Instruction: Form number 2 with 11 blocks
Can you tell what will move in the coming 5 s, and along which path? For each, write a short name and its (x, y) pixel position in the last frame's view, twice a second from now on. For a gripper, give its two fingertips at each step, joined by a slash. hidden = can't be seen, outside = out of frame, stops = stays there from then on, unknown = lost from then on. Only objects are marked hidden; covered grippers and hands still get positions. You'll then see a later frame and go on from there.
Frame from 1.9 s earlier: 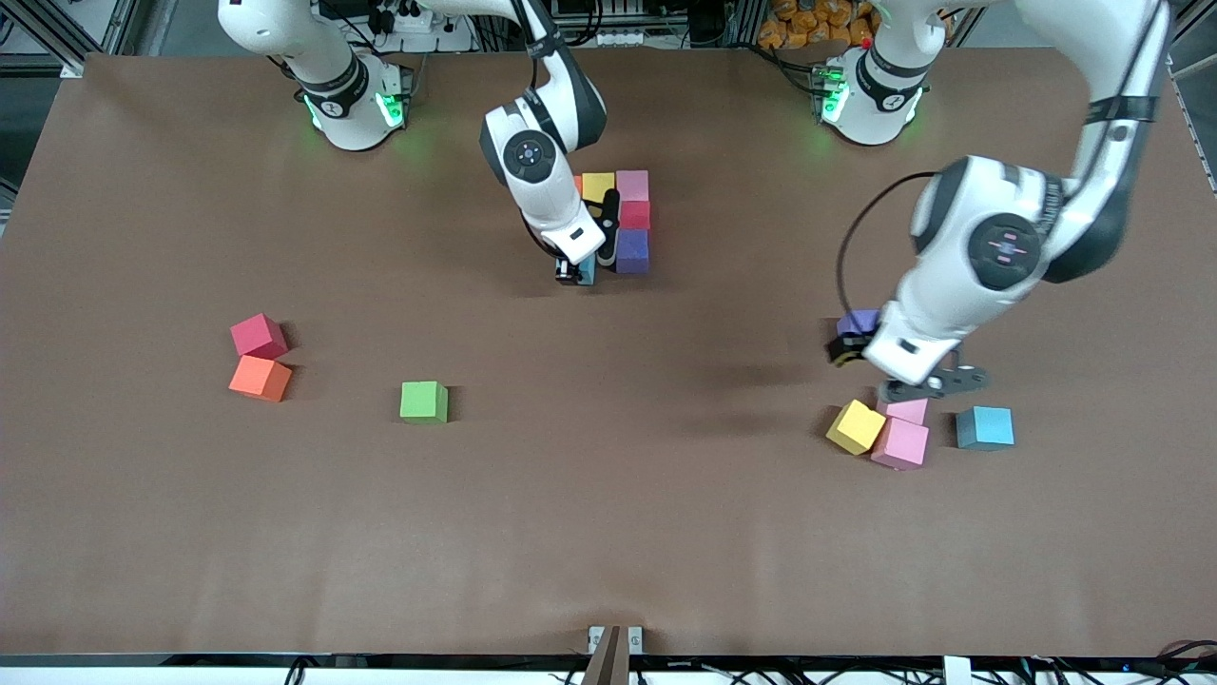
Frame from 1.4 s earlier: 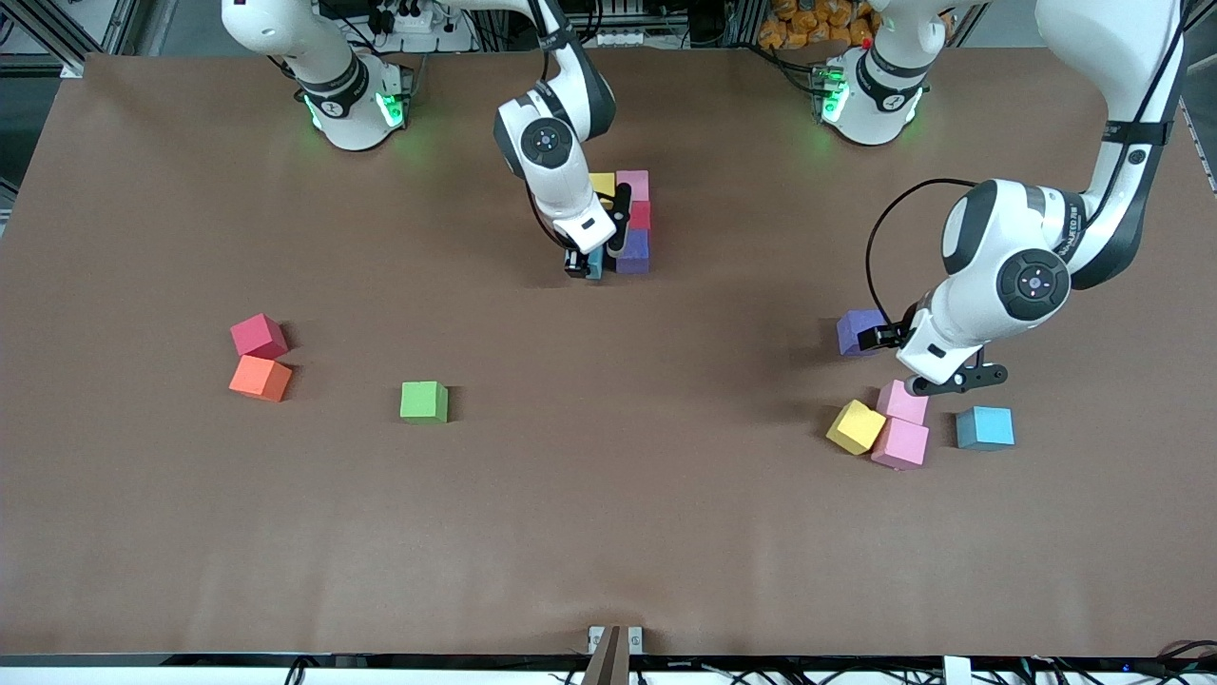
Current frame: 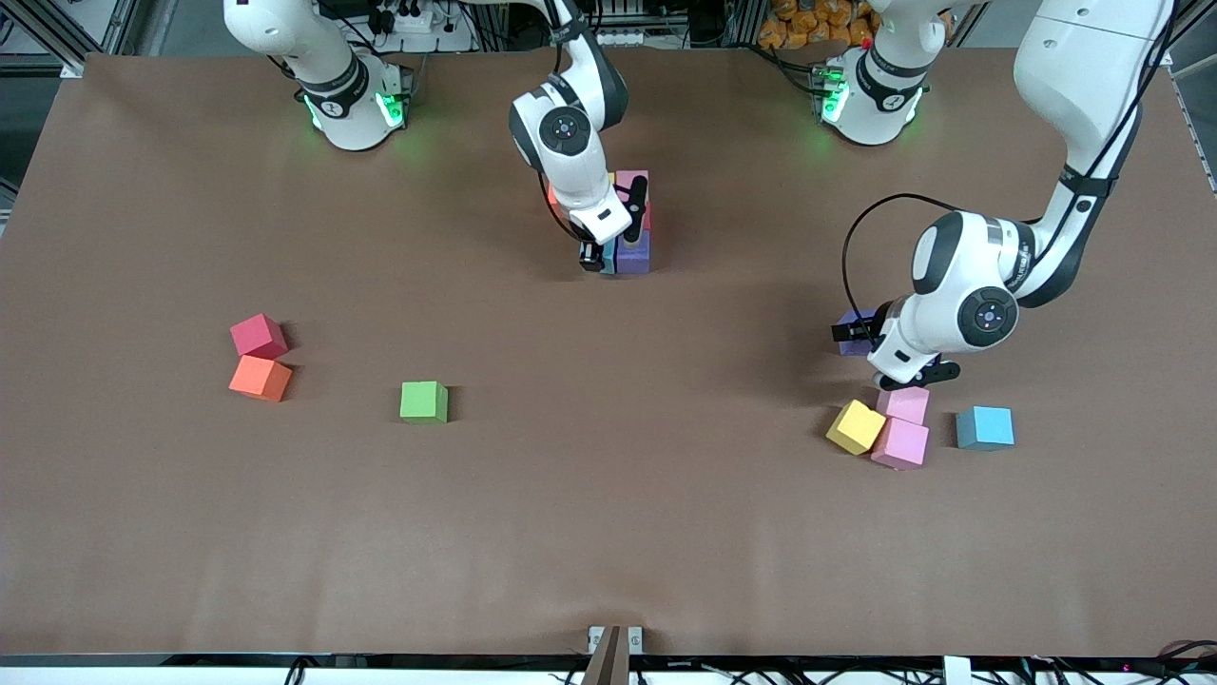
purple block: (861, 333) (859, 334) (848, 340) (828, 349) (793, 341) (720, 303) (658, 269) (602, 238) (575, 233) (557, 238) (543, 242)
robot's left gripper: (841, 333)/(889, 323) (843, 334)/(882, 326) (847, 341)/(874, 336) (825, 350)/(851, 346) (792, 344)/(818, 338) (711, 304)/(736, 293) (644, 261)/(666, 244) (592, 234)/(610, 211) (562, 246)/(571, 219) (546, 256)/(550, 229) (539, 256)/(539, 230)
robot's right gripper: (600, 266)/(604, 241) (600, 268)/(605, 238) (603, 272)/(611, 231) (604, 273)/(613, 231) (554, 293)/(571, 247) (452, 349)/(487, 307) (383, 390)/(425, 358) (394, 402)/(442, 388) (397, 407)/(445, 400) (407, 403)/(451, 399) (425, 402)/(453, 399)

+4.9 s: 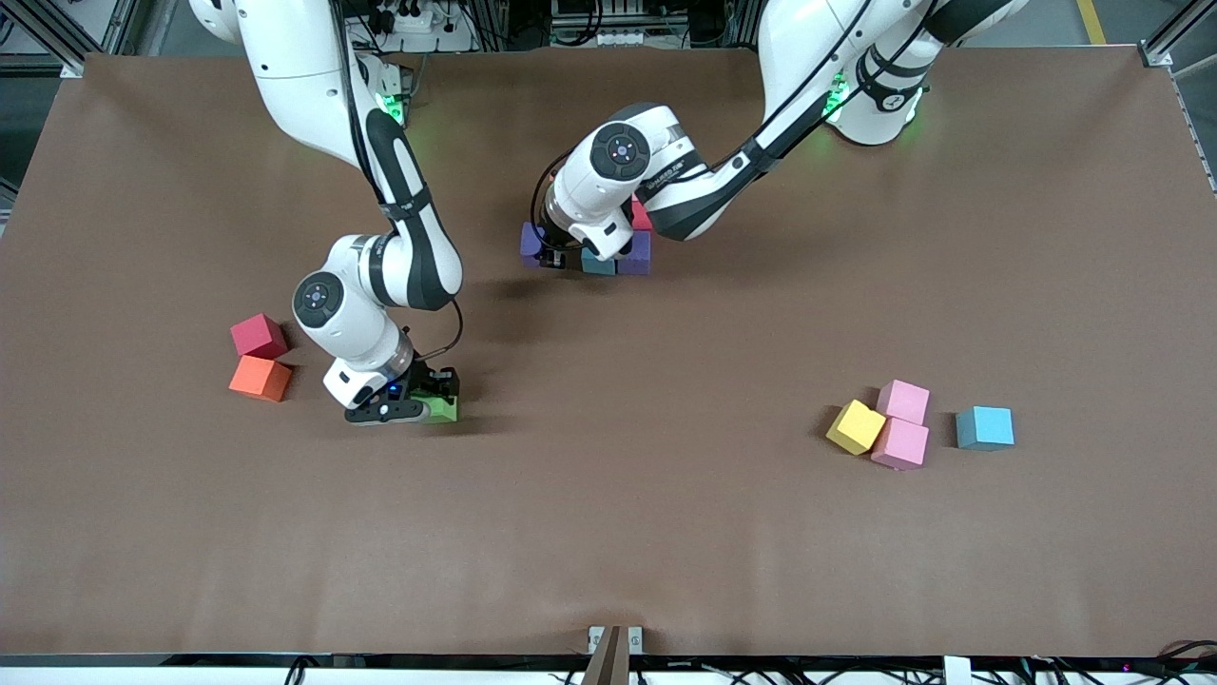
green block: (434, 401) (451, 395) (468, 389) stops
robot's right gripper: (422, 404)/(450, 401) (444, 395)/(472, 393) (455, 390)/(483, 388) (470, 383)/(498, 382) stops

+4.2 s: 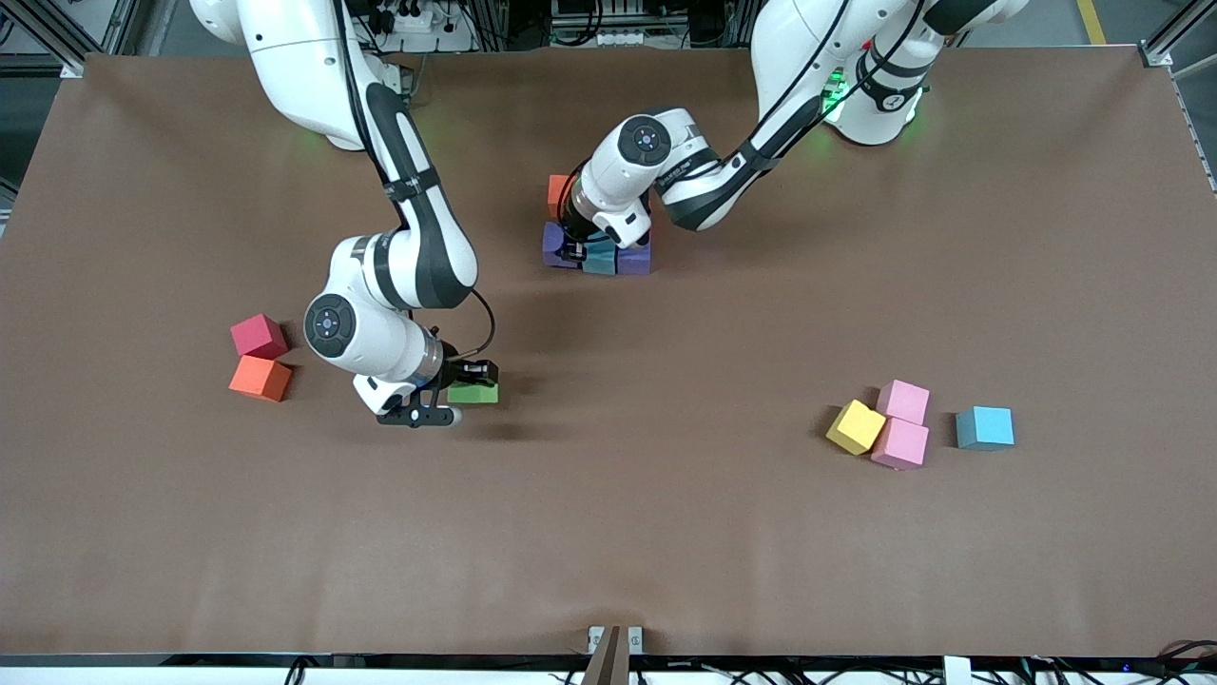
green block: (474, 384) (474, 384) (474, 384) (474, 384) (493, 372) (513, 359) (529, 345) (545, 325) (556, 307) (557, 295) (557, 290)
robot's left gripper: (560, 253)/(560, 230) (561, 253)/(561, 229) (563, 256)/(563, 232) (565, 263)/(566, 228) (561, 266)/(561, 230) (560, 260)/(562, 224) (620, 285)/(628, 248) (713, 329)/(739, 296) (814, 360)/(856, 347) (832, 364)/(880, 372) (835, 385)/(883, 404)
robot's right gripper: (464, 382)/(492, 382) (464, 382)/(492, 381) (464, 381)/(492, 381) (464, 381)/(493, 381) (485, 371)/(513, 372) (504, 359)/(533, 359) (515, 344)/(544, 344) (527, 328)/(556, 327) (545, 308)/(573, 306) (547, 295)/(574, 293) (545, 290)/(573, 289)

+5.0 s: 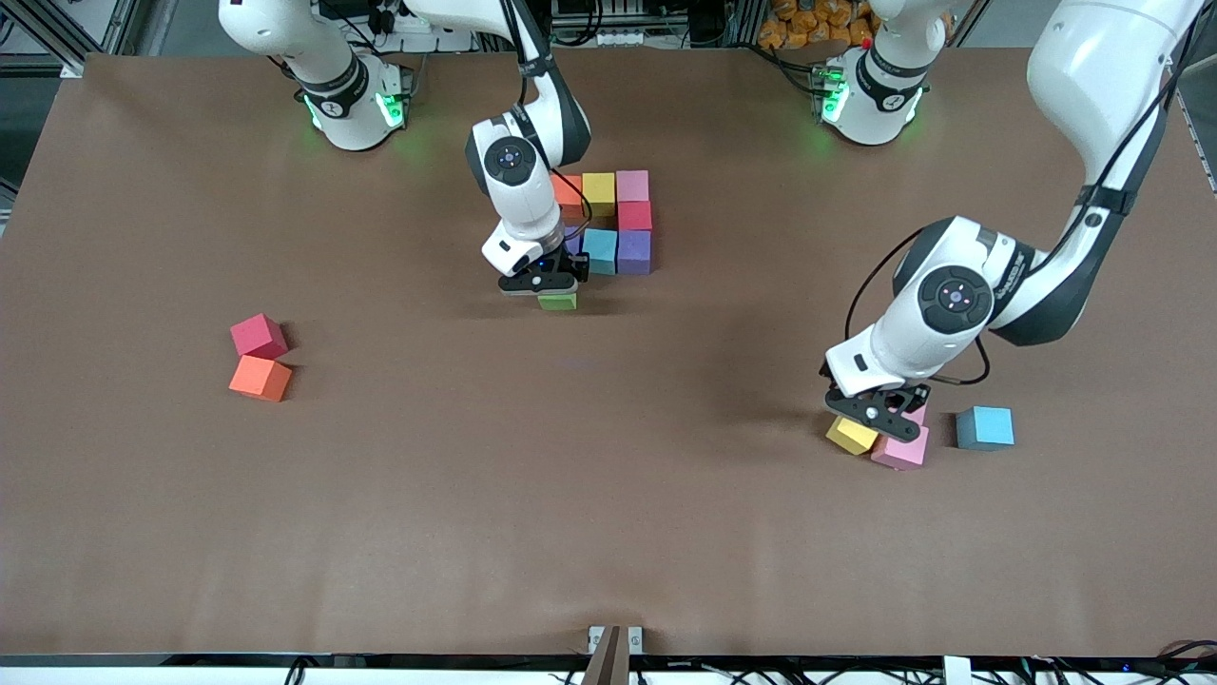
yellow block: (856, 426) (856, 426) (856, 426) (856, 426) (856, 426) (855, 426) (854, 426) (842, 428) (782, 428) (730, 414) (677, 400)
robot's left gripper: (835, 386)/(882, 406) (837, 401)/(882, 424) (845, 413)/(888, 437) (839, 417)/(882, 441) (837, 417)/(879, 441) (837, 417)/(879, 440) (842, 421)/(871, 437) (836, 424)/(861, 437) (772, 424)/(798, 436) (716, 414)/(744, 420) (667, 393)/(695, 397)
robot's right gripper: (545, 290)/(573, 289) (549, 284)/(576, 284) (549, 282)/(577, 281) (549, 282)/(577, 281) (537, 277)/(583, 279) (532, 279)/(578, 283) (489, 304)/(539, 305) (430, 328)/(480, 325) (332, 372)/(379, 350) (282, 387)/(318, 349) (251, 394)/(279, 350)

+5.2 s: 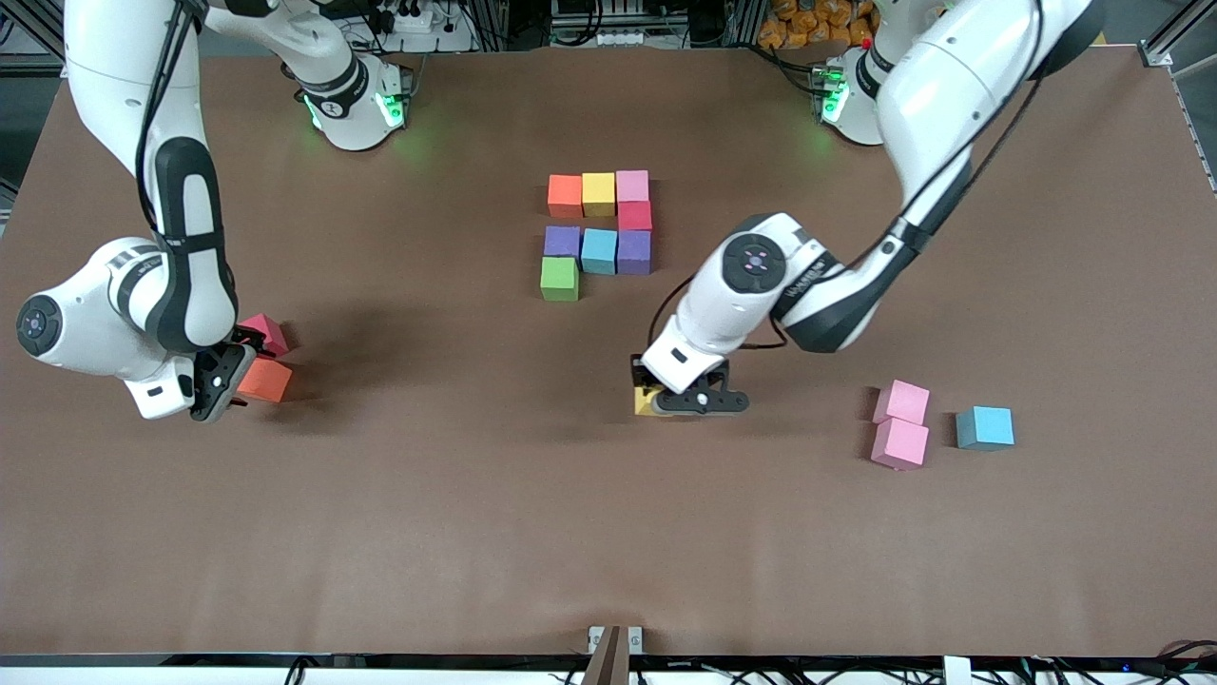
yellow block: (654, 394) (626, 386) (598, 377) (576, 356) (569, 345) (569, 339) (569, 332) (569, 326) (562, 319) stops
orange block: (261, 379) (261, 377) (261, 375) (264, 371) (264, 371) (263, 374) (262, 378) (261, 382) (267, 389) (287, 396) (310, 399)
robot's left gripper: (644, 392)/(672, 392) (604, 386)/(632, 383) (583, 373)/(610, 369) (560, 348)/(587, 346) (553, 338)/(580, 336) (551, 332)/(577, 329) (554, 324)/(579, 321) (553, 321)/(579, 318) (548, 314)/(574, 311) stops
robot's right gripper: (243, 401)/(270, 356) (238, 405)/(263, 361) (247, 396)/(271, 352) (248, 391)/(270, 347) (246, 394)/(267, 350) (258, 399)/(276, 353) (265, 407)/(279, 361) (264, 400)/(275, 370) (264, 404)/(278, 375) (287, 410)/(303, 381) (307, 414)/(328, 388)

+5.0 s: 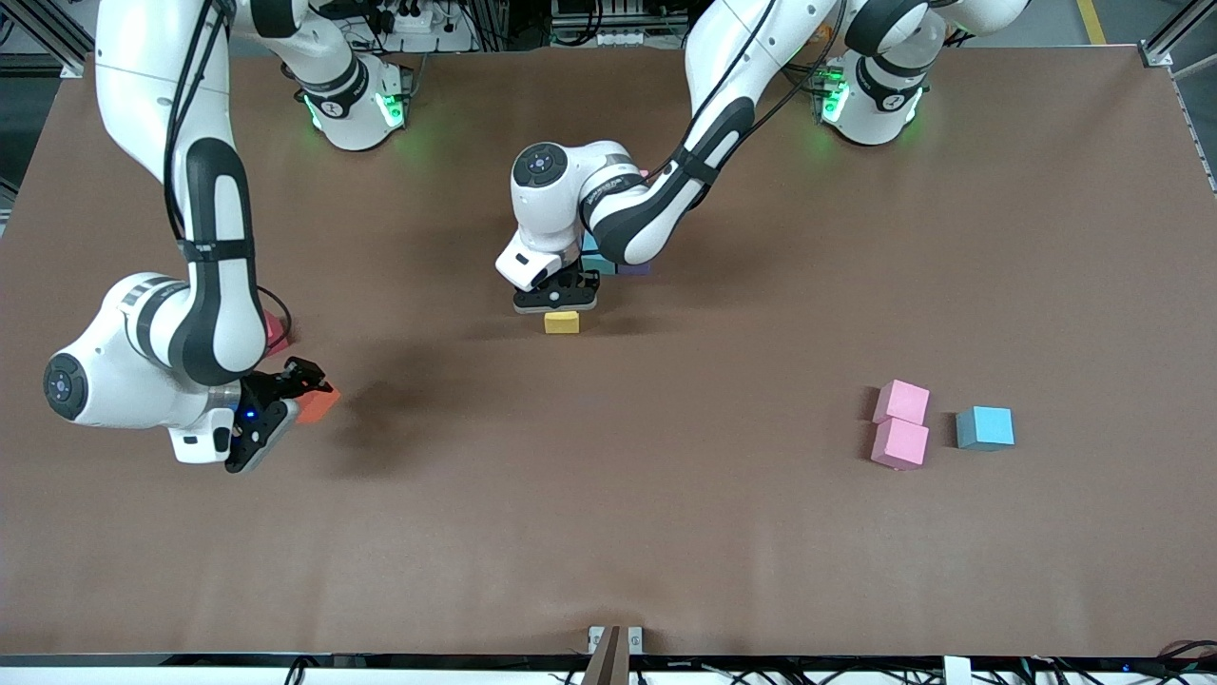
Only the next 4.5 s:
orange block: (312, 400) (344, 398) (372, 395) (378, 395) (414, 382) (499, 348) hidden hidden hidden (595, 310)
robot's left gripper: (547, 309)/(573, 308) (547, 309)/(572, 307) (541, 306)/(577, 304) (526, 305)/(575, 302) (545, 323)/(599, 316) (646, 361)/(704, 346) (791, 385)/(855, 380) (896, 391)/(961, 397) (899, 394)/(953, 412) (888, 397)/(940, 415)
robot's right gripper: (308, 414)/(329, 388) (340, 412)/(363, 386) (372, 408)/(396, 382) (374, 411)/(399, 385) (397, 409)/(422, 382) (488, 372)/(508, 341) (567, 350)/(580, 317) (606, 332)/(612, 300) (615, 323)/(618, 293) (609, 321)/(612, 292)

